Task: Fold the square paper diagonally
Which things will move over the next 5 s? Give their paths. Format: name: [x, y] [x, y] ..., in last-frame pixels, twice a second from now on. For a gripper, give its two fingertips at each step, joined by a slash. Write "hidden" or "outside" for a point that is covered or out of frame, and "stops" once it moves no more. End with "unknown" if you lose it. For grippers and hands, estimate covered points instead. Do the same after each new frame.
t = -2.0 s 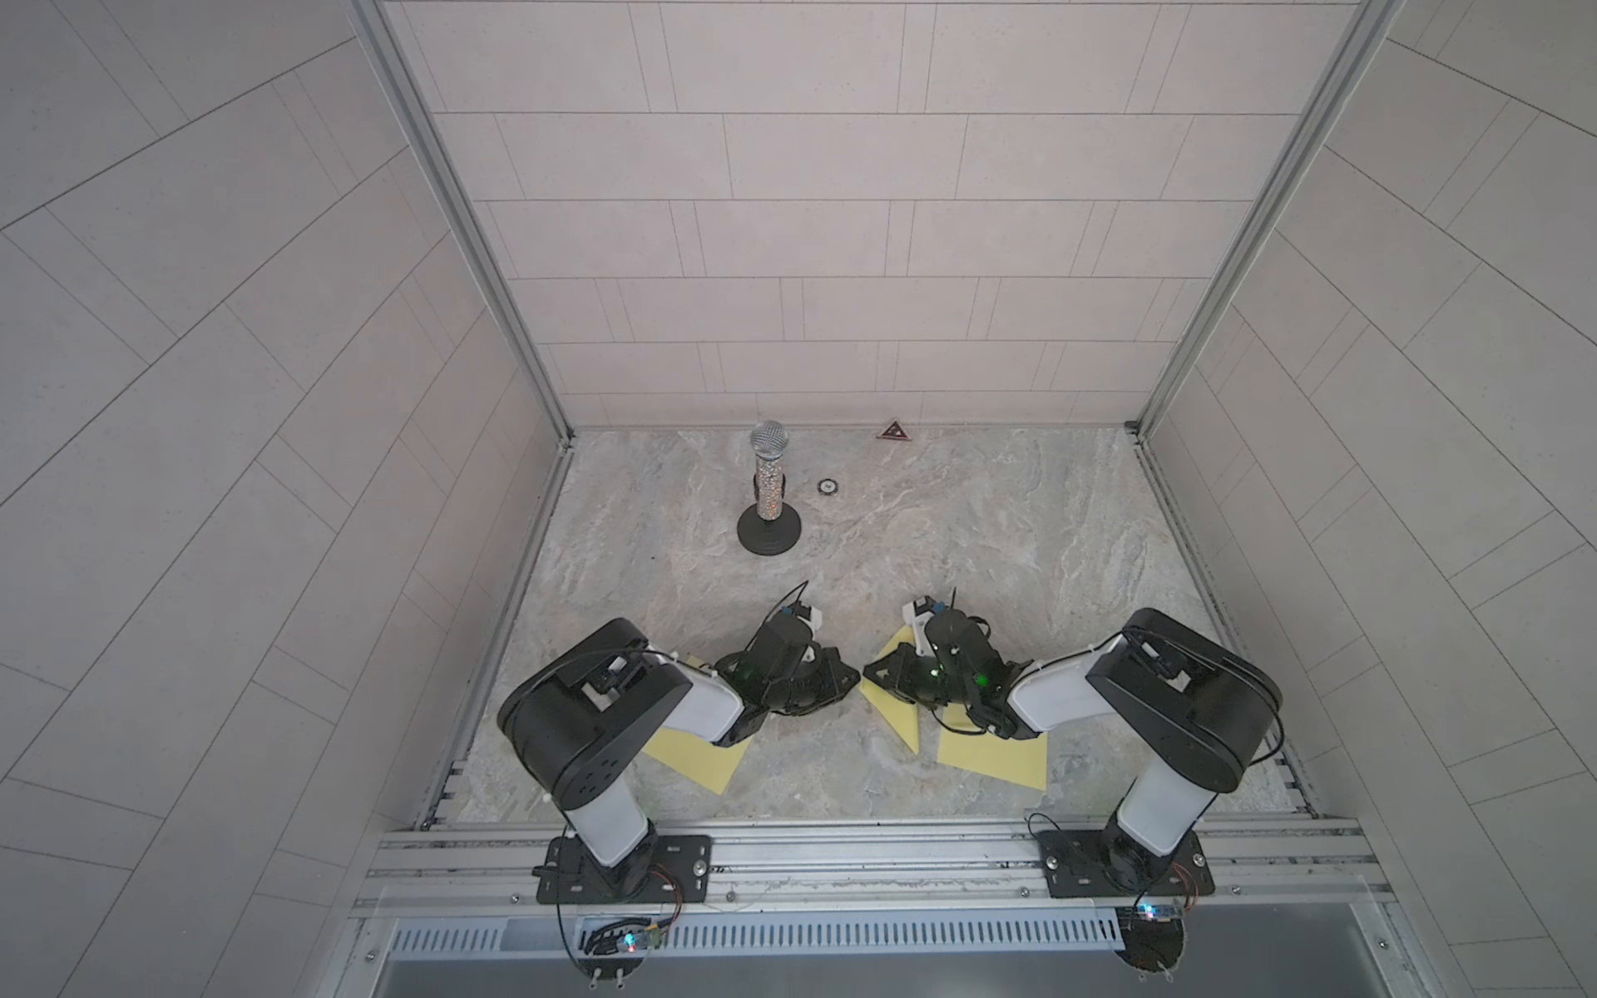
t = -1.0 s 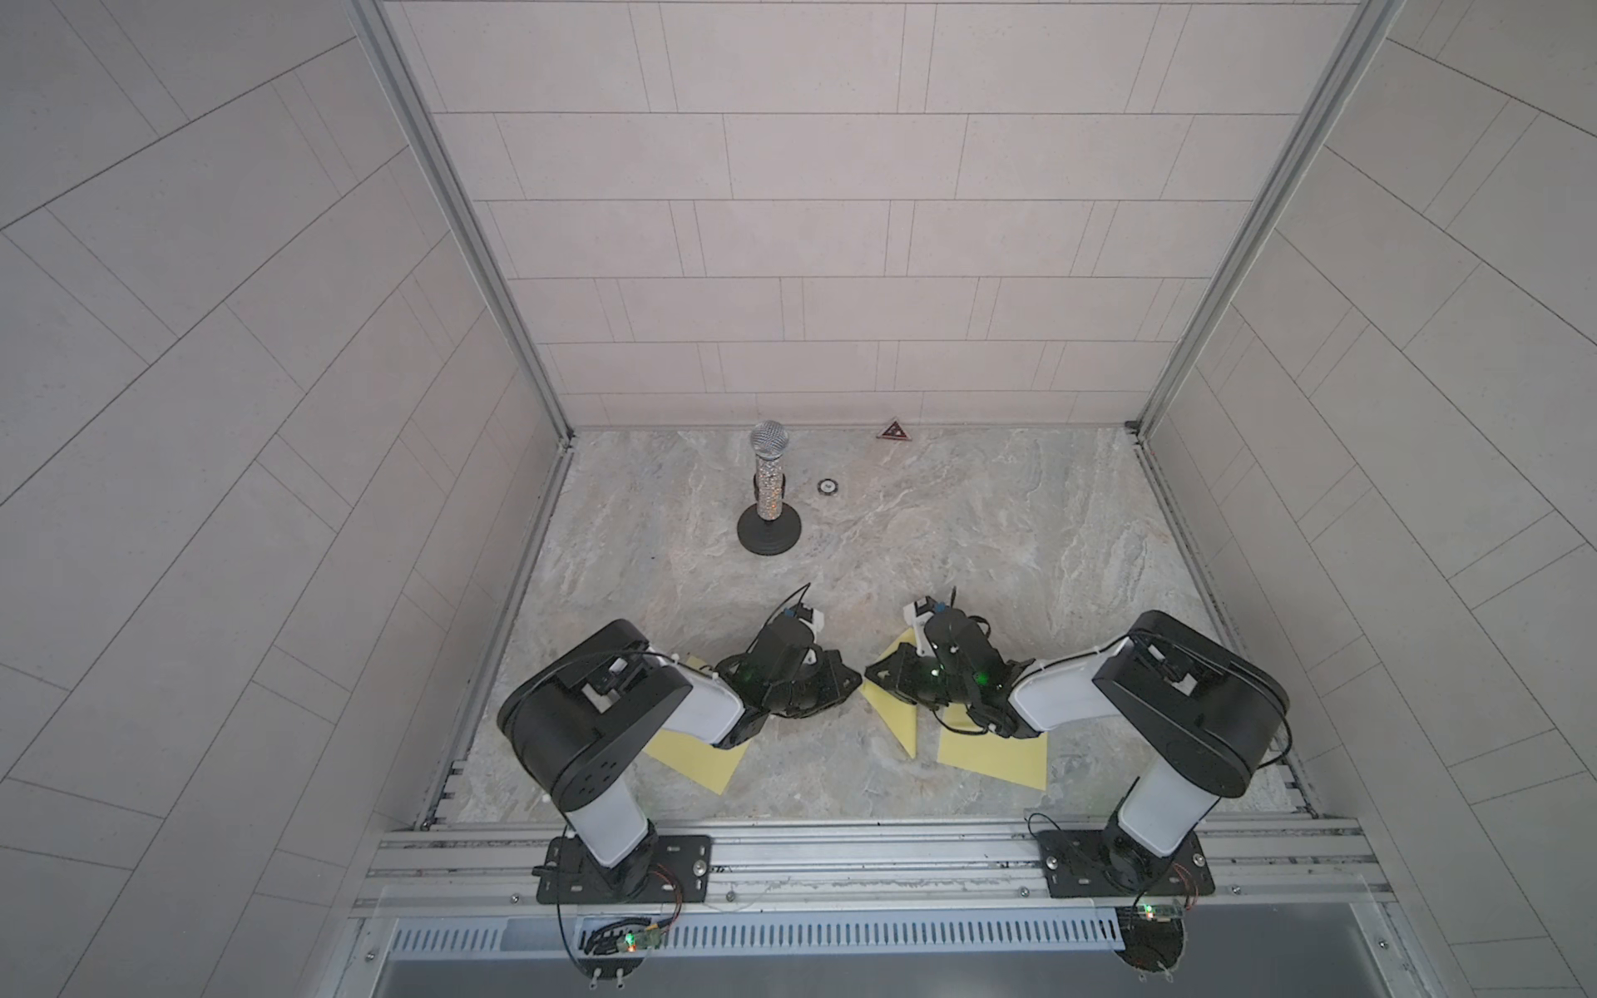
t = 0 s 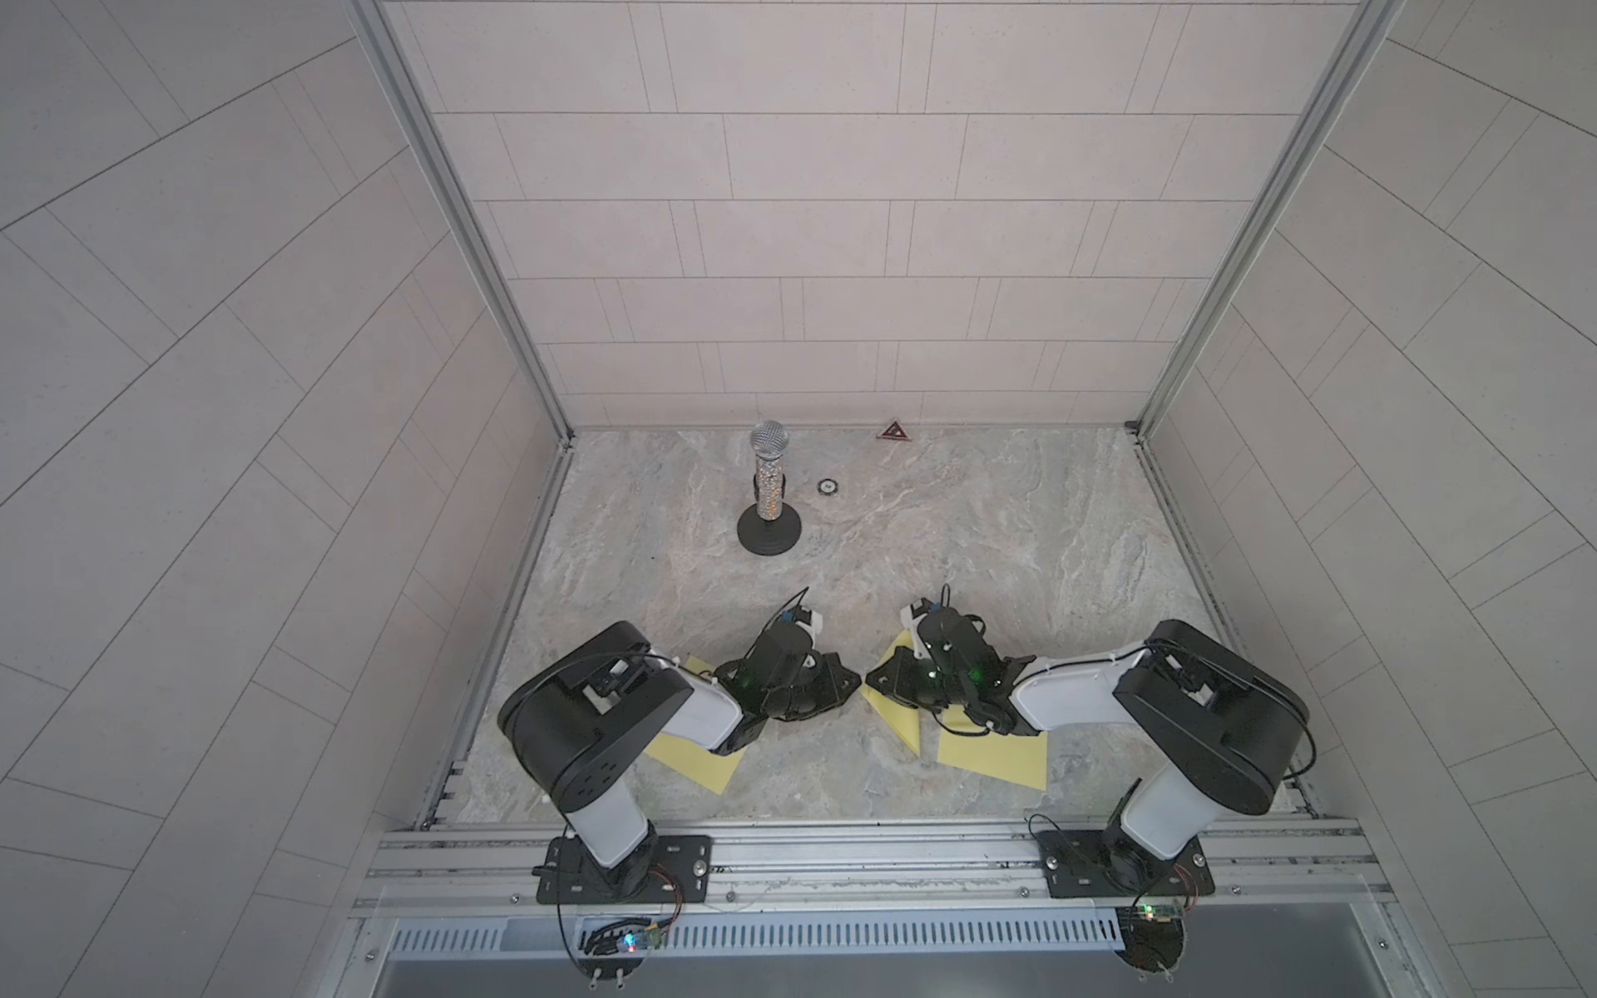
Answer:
right gripper: [866, 676]/[866, 681] [863, 671]/[863, 676] [861, 671]/[861, 676] [861, 671]/[861, 676] [853, 666]/[853, 674] [861, 674]/[861, 679] [861, 674]/[861, 679] [861, 674]/[861, 679] [858, 671]/[858, 679] [851, 641]/[853, 646] [886, 626]/[893, 636]

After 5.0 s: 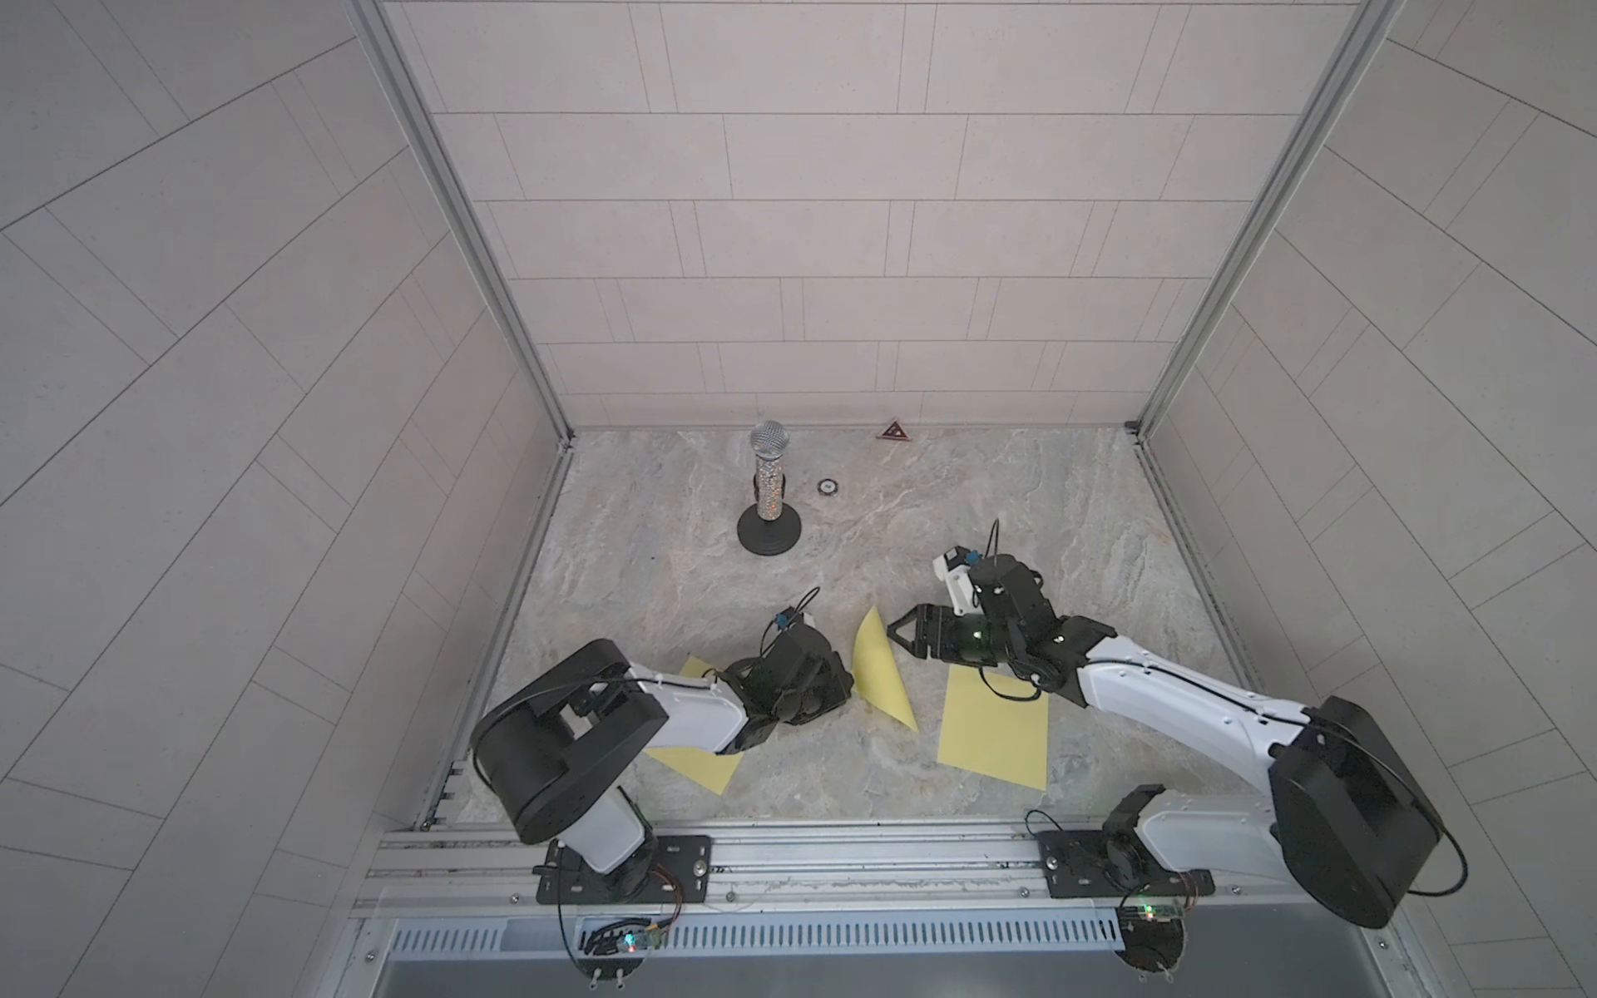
right gripper: [886, 626]/[893, 636] [873, 669]/[876, 676] [875, 664]/[877, 671] [878, 663]/[880, 670] [872, 655]/[874, 663] [871, 643]/[873, 650] [869, 641]/[871, 649] [868, 631]/[869, 638] [868, 620]/[869, 628] stops

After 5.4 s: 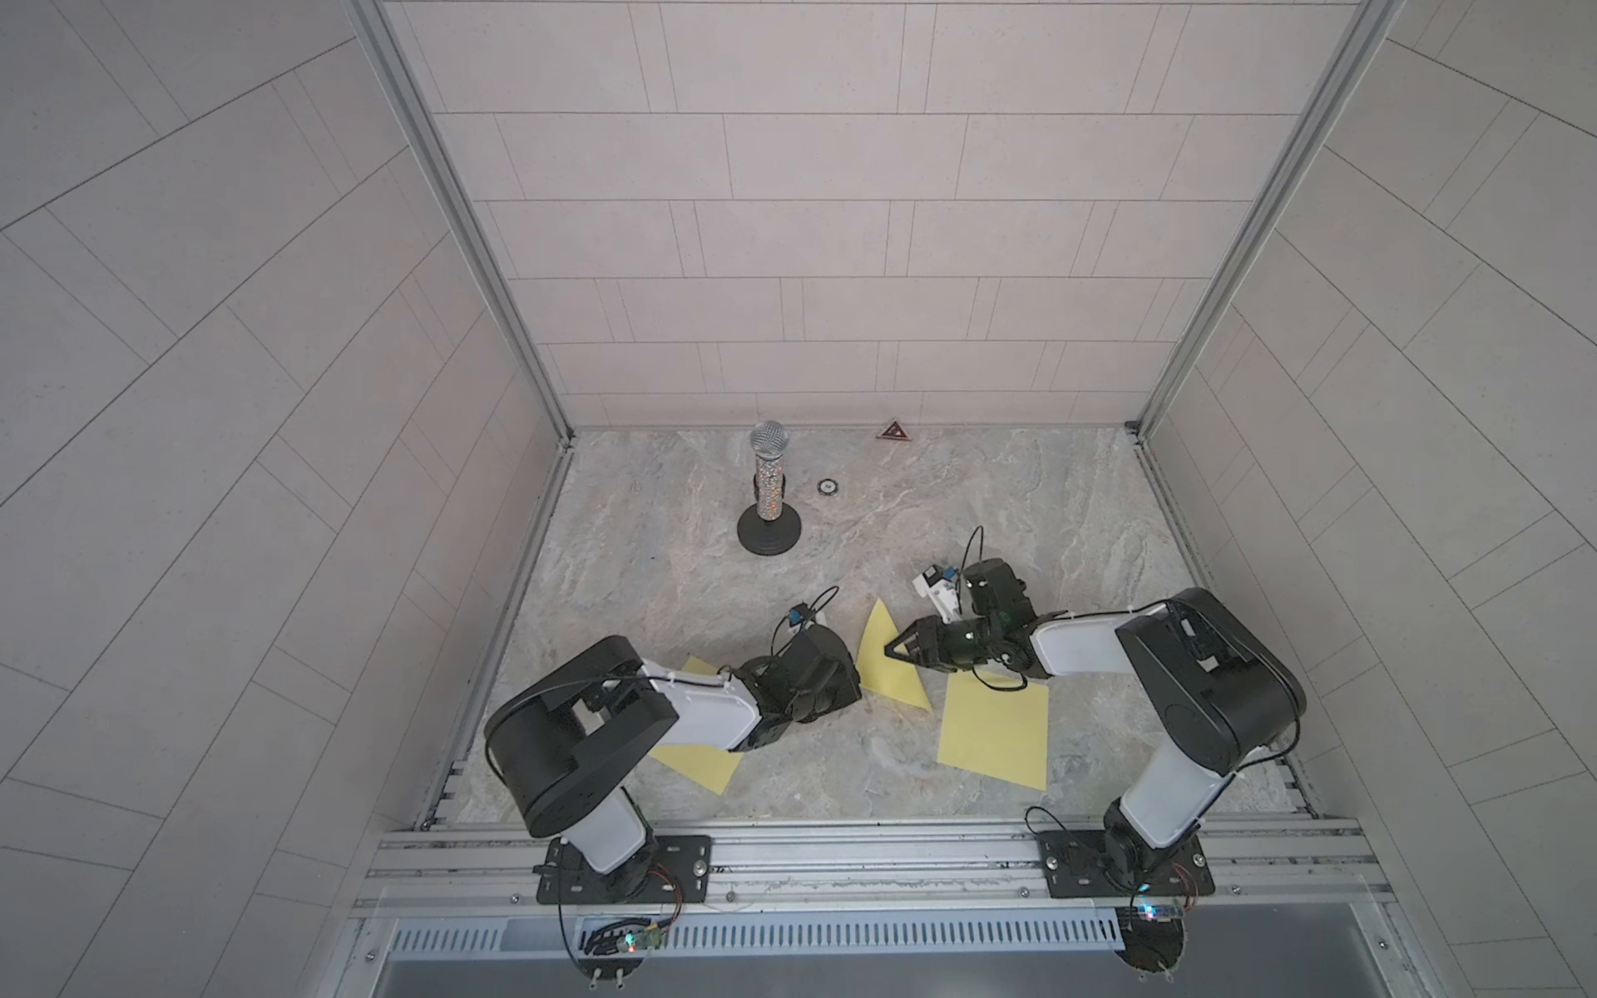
left gripper: [861, 686]/[858, 696] [863, 686]/[858, 696] [865, 683]/[860, 693] [867, 679]/[862, 691] [869, 676]/[864, 688] [871, 676]/[866, 686] [873, 674]/[868, 684] [873, 674]/[868, 684] [873, 674]/[868, 684] [865, 680]/[859, 696] [835, 684]/[827, 714]
right gripper: [883, 646]/[886, 654] [888, 666]/[891, 674] [895, 679]/[898, 687] [903, 691]/[905, 700] [909, 703]/[912, 713] [911, 710]/[913, 717] [900, 700]/[903, 708] [898, 686]/[901, 693] [897, 684]/[899, 692] [898, 677]/[900, 683] [915, 647]/[917, 654]

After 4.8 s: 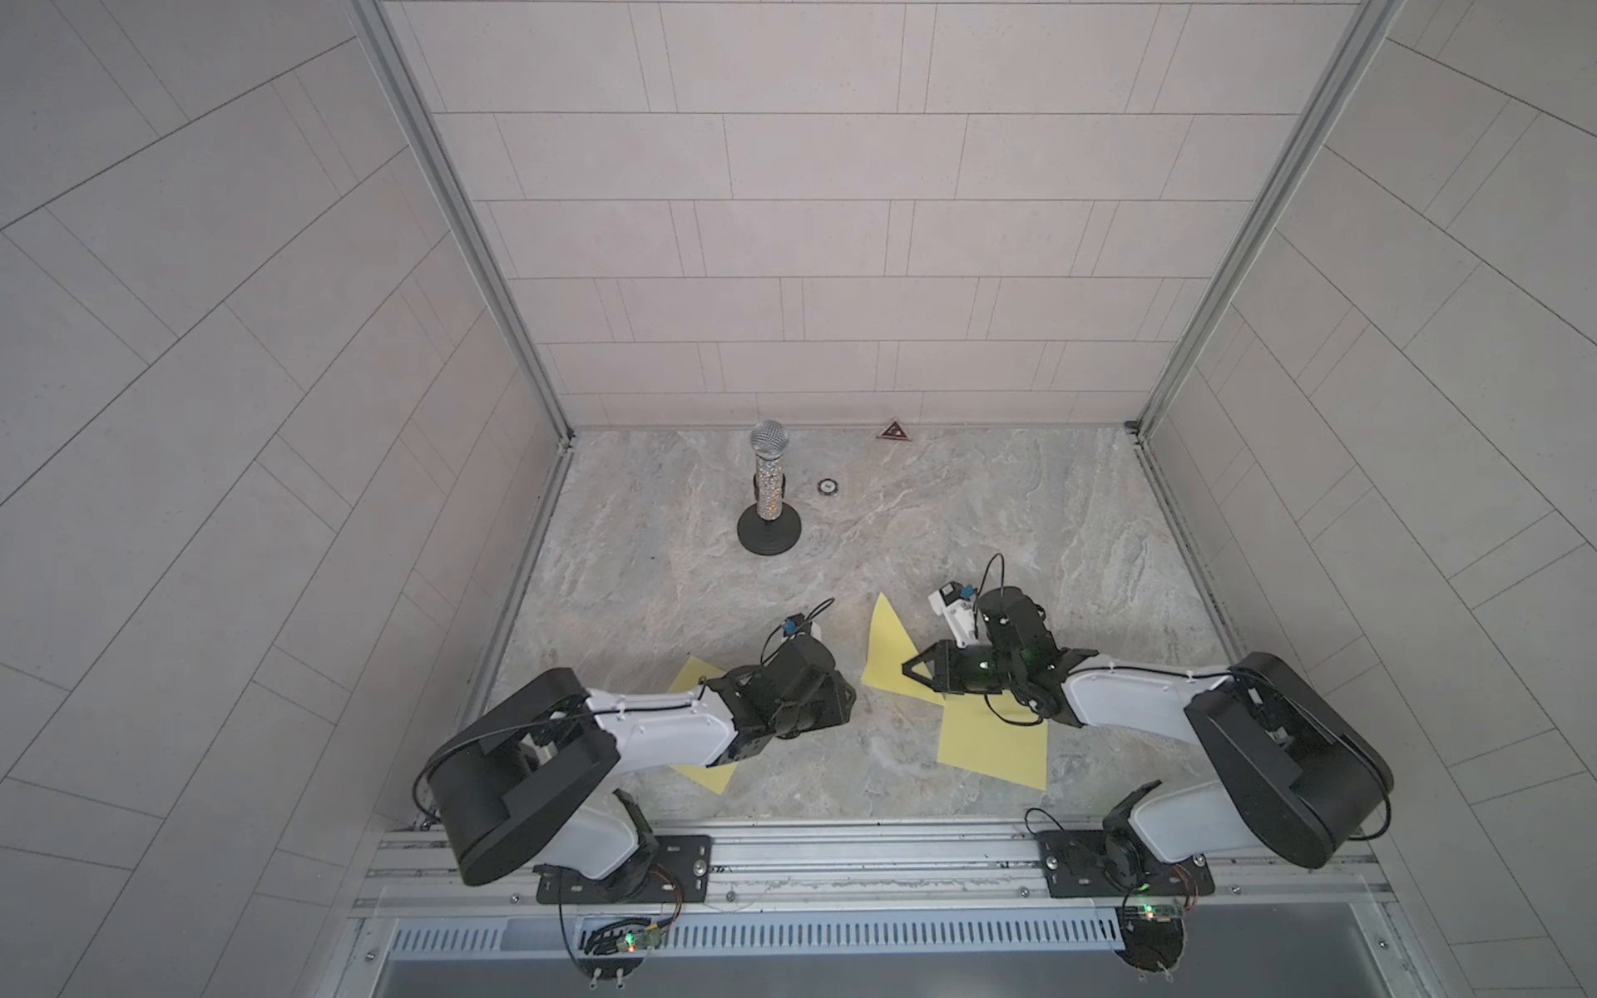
yellow square paper: [898, 659] [944, 613] [994, 567] [984, 564] stops
yellow square paper: [993, 726] [993, 726] [993, 726] [993, 726] [993, 726] [993, 726] [989, 720] [933, 699] [897, 694] [905, 709] [903, 709]
left gripper: [853, 689]/[846, 714] [809, 682]/[801, 718] [780, 697]/[770, 735] [771, 701]/[762, 740] [769, 709]/[759, 749] [800, 711]/[788, 751] [818, 707]/[806, 745] [812, 702]/[807, 736] [814, 690]/[814, 722] [842, 675]/[842, 708] [869, 676]/[868, 707]
right gripper: [901, 666]/[903, 671] [935, 617]/[938, 624] [959, 563]/[962, 569] [937, 540]/[943, 550] [931, 555]/[945, 577] [993, 649]/[992, 682] [992, 701]/[989, 738] [937, 696]/[939, 733] [905, 689]/[913, 728] [930, 704]/[939, 739] [947, 721]/[955, 745]

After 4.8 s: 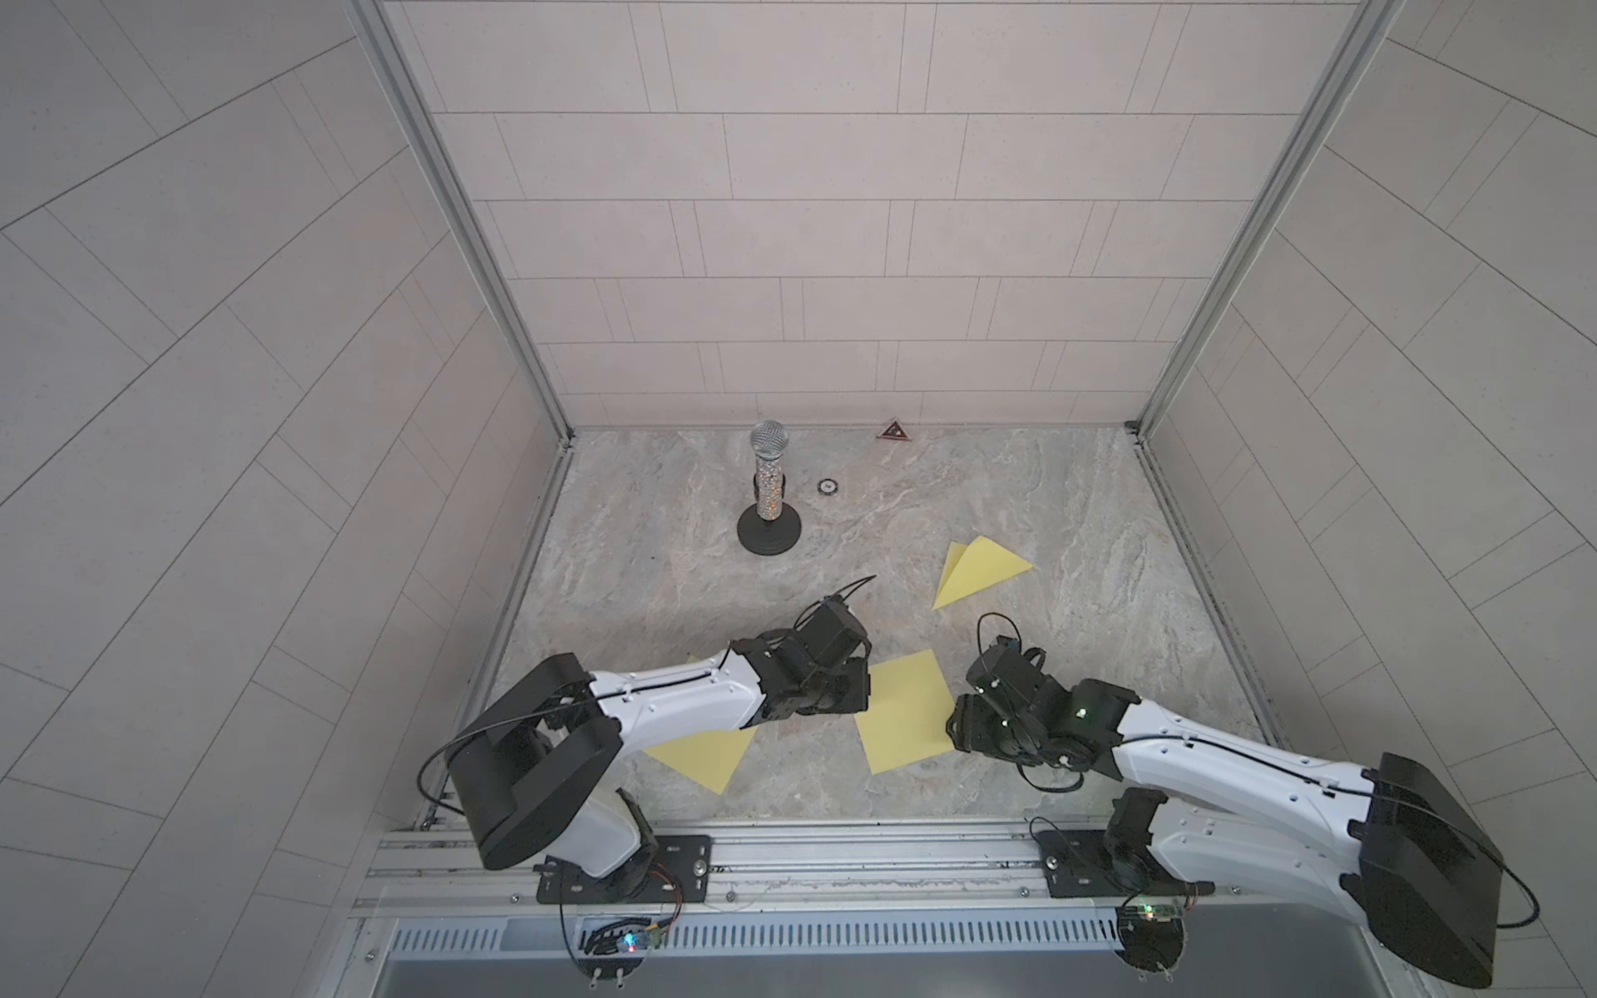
yellow square paper: [903, 709] [903, 709] [903, 709] [891, 699] [882, 695] [873, 691] [880, 695] stops
right gripper: [951, 719]/[956, 746] [941, 724]/[953, 744] [938, 721]/[948, 739] [908, 701]/[913, 711] [890, 682]/[895, 691] [871, 664]/[876, 671] [890, 680]/[895, 690] [909, 706]/[916, 716] [922, 713]/[930, 724] [931, 712]/[941, 728] [936, 714]/[946, 731]

